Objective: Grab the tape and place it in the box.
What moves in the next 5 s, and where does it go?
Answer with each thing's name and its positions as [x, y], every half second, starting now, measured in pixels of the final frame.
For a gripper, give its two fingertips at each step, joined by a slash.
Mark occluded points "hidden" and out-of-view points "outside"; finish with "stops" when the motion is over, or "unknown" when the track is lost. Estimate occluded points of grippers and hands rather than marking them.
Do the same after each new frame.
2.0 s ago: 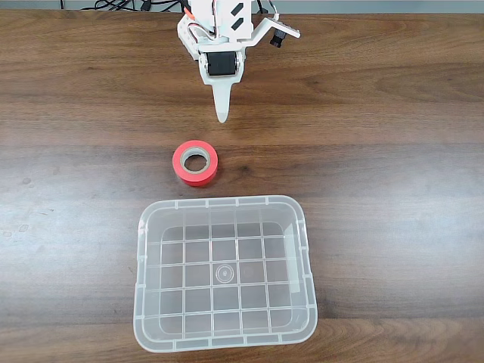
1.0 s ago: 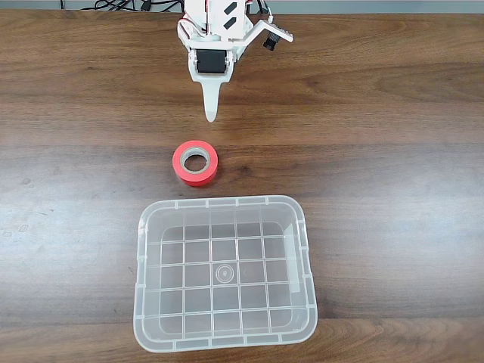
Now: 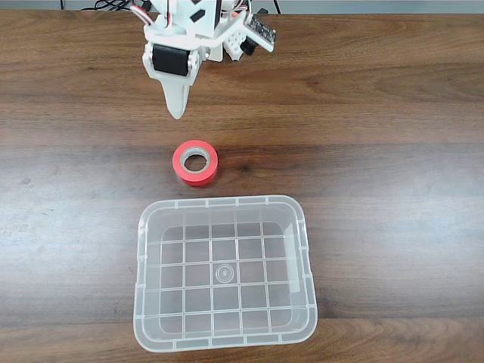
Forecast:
red tape roll: [195, 163] [195, 166] [195, 169] [195, 166] [192, 157] [186, 143] [186, 133] [210, 137] [226, 205] [232, 258] [236, 271]
gripper: [174, 128]/[174, 128] [185, 151]/[185, 151] [185, 155]/[189, 138] [198, 157]/[199, 139] [195, 159]/[196, 154] [193, 157]/[194, 152] [184, 129]/[185, 125] [203, 124]/[203, 120] [231, 202]/[231, 196] [237, 263]/[237, 257] [240, 266]/[238, 250]

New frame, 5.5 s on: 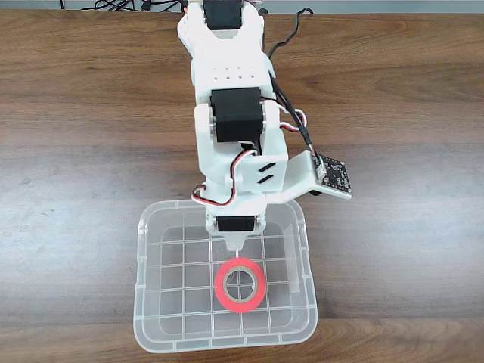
gripper: [238, 254]/[238, 245] [231, 203]/[231, 203] [225, 96]/[225, 96] [229, 113]/[229, 113] [229, 127]/[229, 127] [225, 130]/[225, 130] stops

